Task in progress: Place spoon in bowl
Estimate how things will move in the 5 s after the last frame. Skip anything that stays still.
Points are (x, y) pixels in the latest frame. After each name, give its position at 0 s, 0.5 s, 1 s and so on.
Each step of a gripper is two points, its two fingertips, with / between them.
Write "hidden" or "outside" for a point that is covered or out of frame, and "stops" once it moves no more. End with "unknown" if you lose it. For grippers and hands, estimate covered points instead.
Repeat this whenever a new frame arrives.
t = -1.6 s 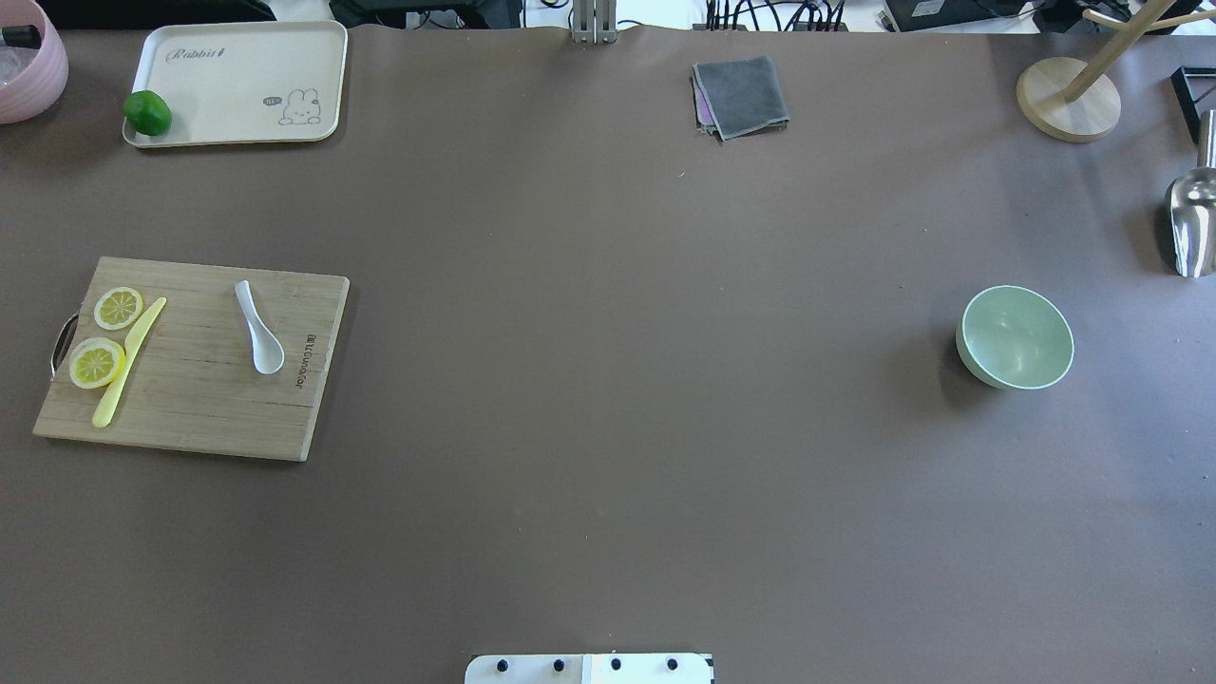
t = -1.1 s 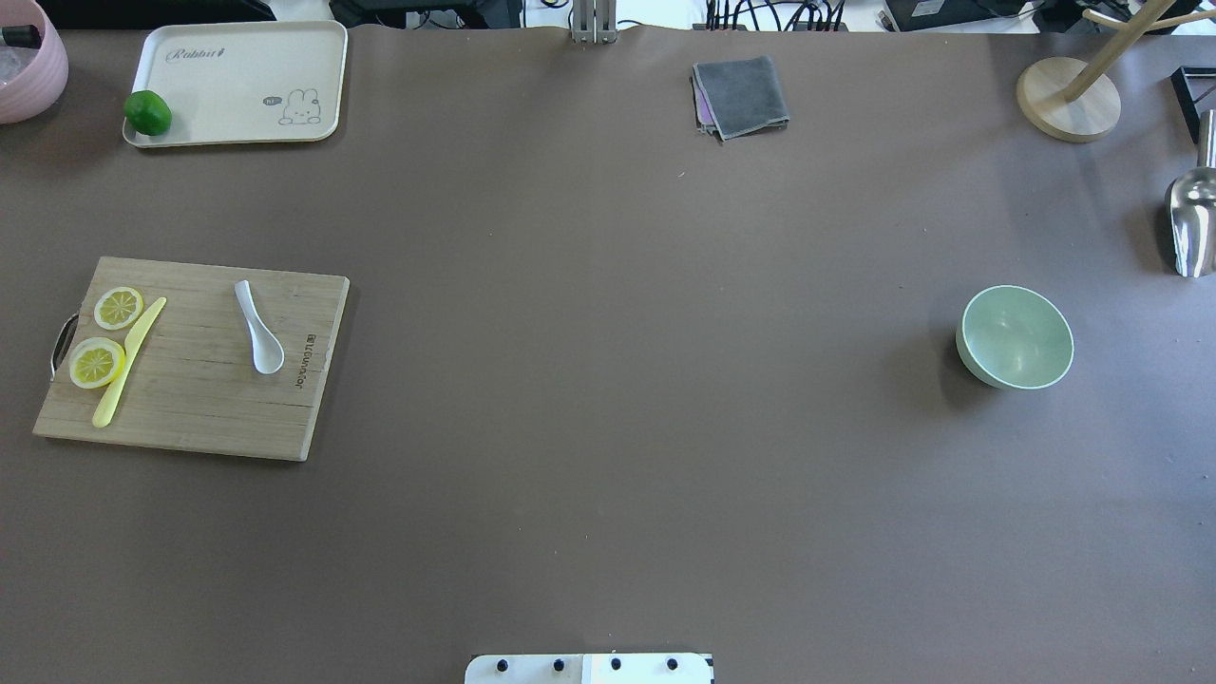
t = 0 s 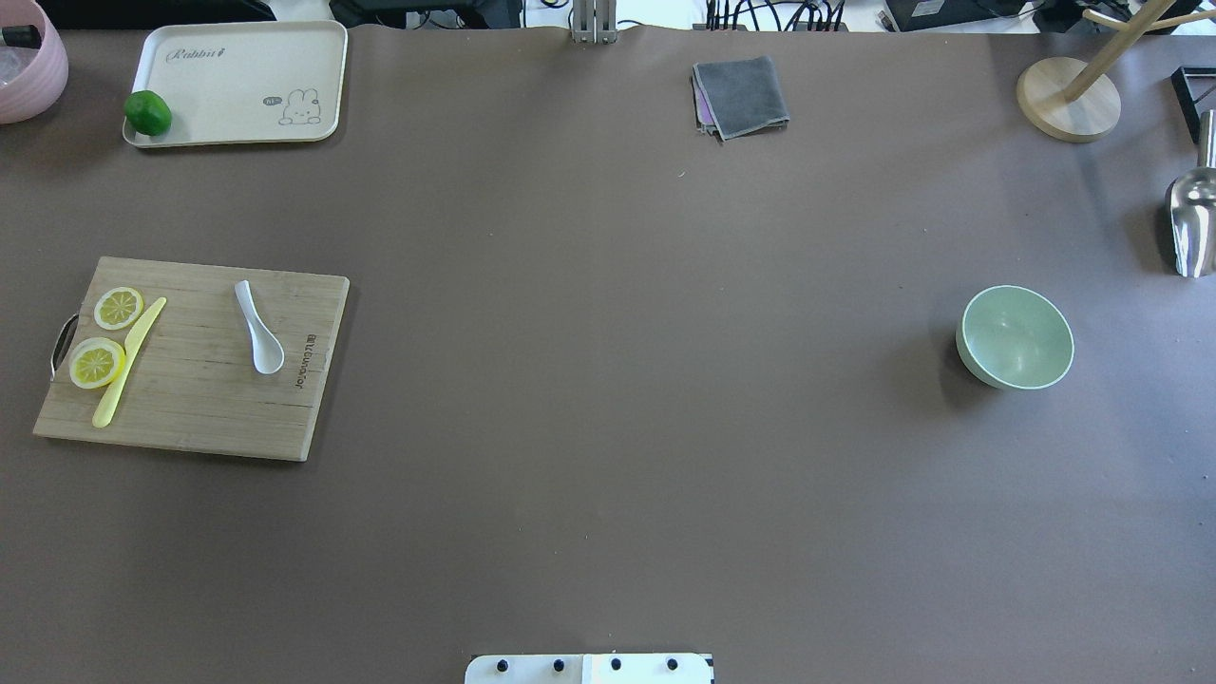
light green bowl: (1015, 338) (1015, 338) (1015, 338) (1015, 338) (1014, 339) (1007, 342) (1000, 345) (853, 324) (680, 332) (606, 355) (581, 367)
robot's left gripper: outside outside (17, 219)/(91, 204) (86, 242)/(158, 223) (95, 244)/(167, 226) (95, 245)/(167, 226) (117, 264)/(188, 247) (181, 306)/(239, 291) (218, 312)/(270, 300) (226, 315)/(269, 306) (230, 318)/(266, 310)
robot's right gripper: outside (1158, 220)/outside (1020, 277)/(1087, 274) (1021, 314)/(1079, 310) (1042, 332)/(1098, 327) (1043, 346)/(1084, 342) (1046, 345)/(1051, 345) (903, 320)/(905, 320) (729, 348)/(732, 349) (653, 373)/(656, 374) (631, 385)/(634, 386)

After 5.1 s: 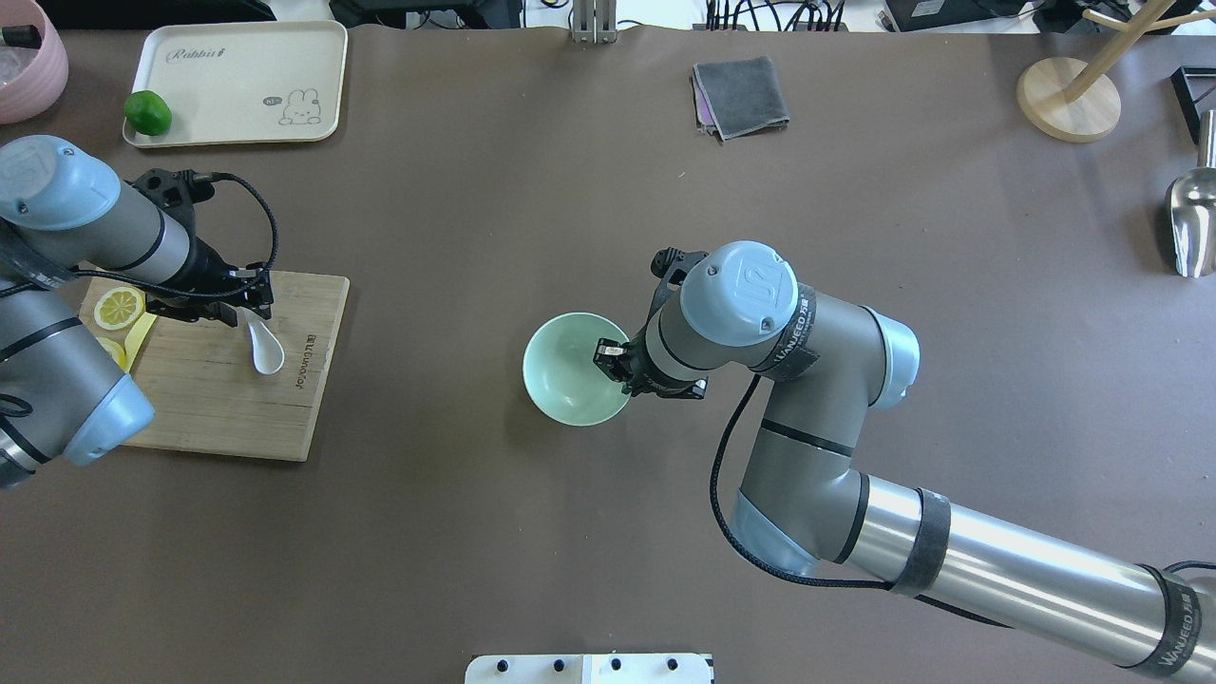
white ceramic spoon: (260, 332) (257, 336) (272, 330) (375, 303) (451, 313) (511, 339) (557, 359) stops
robot's left gripper: (231, 318)/(266, 310) (240, 317)/(259, 313) (261, 308)/(273, 305) (366, 271)/(378, 266) (483, 301)/(494, 296) (533, 350)/(546, 344) (481, 342)/(543, 318) (293, 264)/(363, 257) (13, 195)/(86, 212) outside outside
robot's right gripper: (630, 387)/(633, 388) (625, 392)/(627, 393) (609, 376)/(630, 383) (693, 308)/(761, 333) (826, 284)/(895, 296) (852, 280)/(921, 291) (864, 280)/(933, 291) (961, 260)/(1031, 264) (1127, 231)/(1196, 227) outside outside

